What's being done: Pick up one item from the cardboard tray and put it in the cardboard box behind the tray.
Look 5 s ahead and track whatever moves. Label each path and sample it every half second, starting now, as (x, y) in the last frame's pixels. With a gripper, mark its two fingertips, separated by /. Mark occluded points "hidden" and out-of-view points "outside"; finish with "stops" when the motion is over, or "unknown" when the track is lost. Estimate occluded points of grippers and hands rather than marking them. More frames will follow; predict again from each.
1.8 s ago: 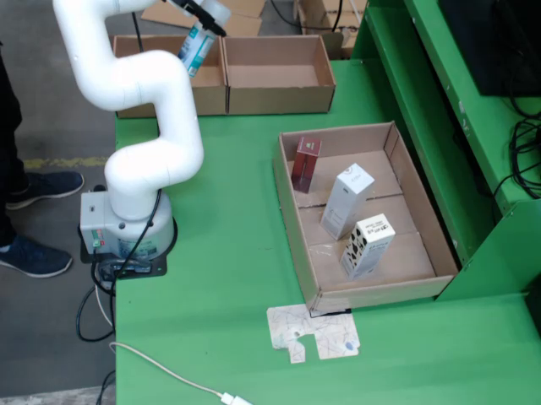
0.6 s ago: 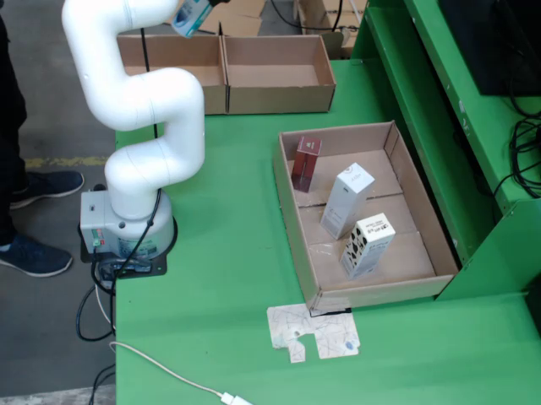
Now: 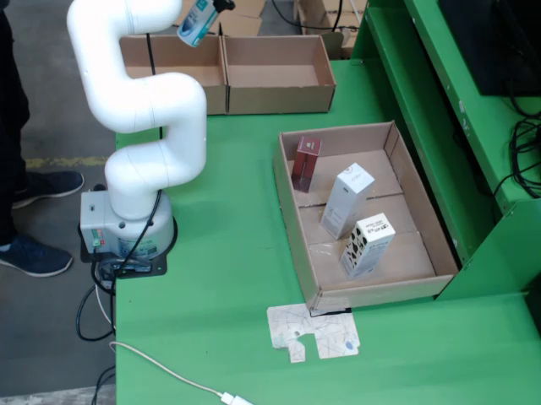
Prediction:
white bottle with teal label: (205, 13) (205, 26) (204, 22) (203, 18) (202, 13) (202, 13) (202, 13) (203, 14) (203, 17) (201, 20) (200, 23)
black two-finger gripper: (232, 7)/(222, 0) (230, 21)/(221, 6) (229, 17)/(219, 4) (228, 12)/(218, 2) (227, 7)/(216, 0) (227, 7)/(216, 0) (227, 6)/(217, 0) (230, 5)/(215, 0) (229, 8)/(212, 1) (225, 14)/(207, 2) (223, 17)/(206, 3)

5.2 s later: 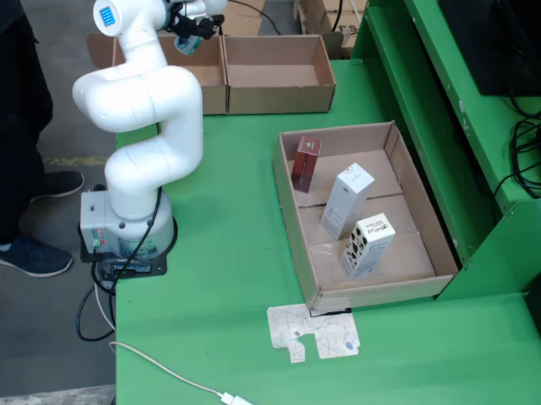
white bottle with teal label: (200, 24) (200, 24) (200, 24) (200, 24) (201, 25) (208, 57) (209, 68) stops
black two-finger gripper: (223, 19)/(205, 4) (223, 19)/(205, 4) (223, 19)/(205, 4) (223, 19)/(205, 4) (224, 19)/(205, 4) (226, 25)/(201, 1) (227, 35)/(193, 0) (227, 37)/(191, 0) (227, 37)/(191, 0) (234, 32)/(198, 0) (243, 28)/(207, 0)

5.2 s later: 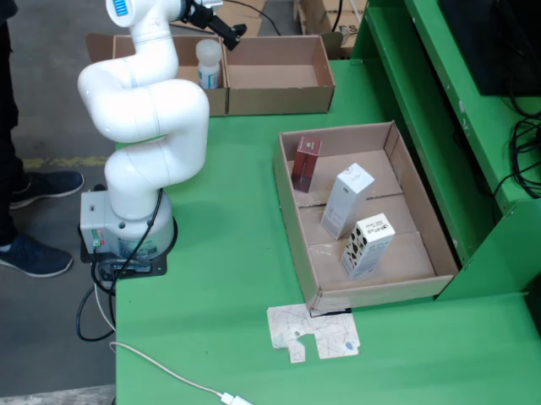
black two-finger gripper: (246, 28)/(210, 0) (255, 26)/(221, 0) (268, 29)/(235, 0) (277, 29)/(244, 0) (283, 33)/(252, 0) (288, 34)/(260, 0) (301, 41)/(277, 0) (314, 57)/(294, 0) (324, 71)/(304, 1) (329, 85)/(308, 5) (331, 110)/(309, 23)

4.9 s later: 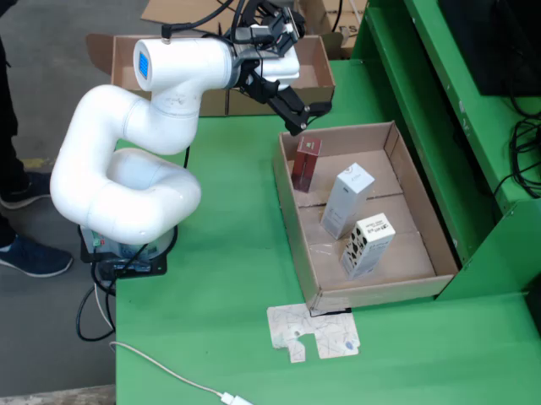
black two-finger gripper: (331, 106)/(309, 20) (330, 118)/(309, 31) (331, 116)/(308, 28) (339, 103)/(311, 15) (353, 85)/(319, 0) (367, 72)/(331, 0) (387, 116)/(358, 14) (381, 198)/(385, 99) (373, 212)/(384, 114) (365, 180)/(361, 83) (362, 176)/(353, 82)

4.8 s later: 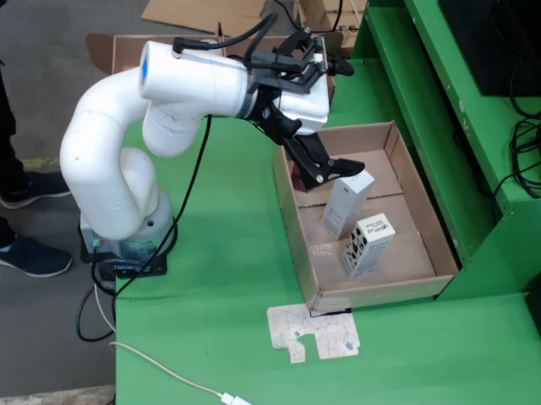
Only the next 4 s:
black two-finger gripper: (364, 166)/(353, 72) (359, 190)/(353, 97) (353, 213)/(352, 123) (349, 220)/(348, 128) (332, 218)/(335, 128) (306, 228)/(316, 138) stops

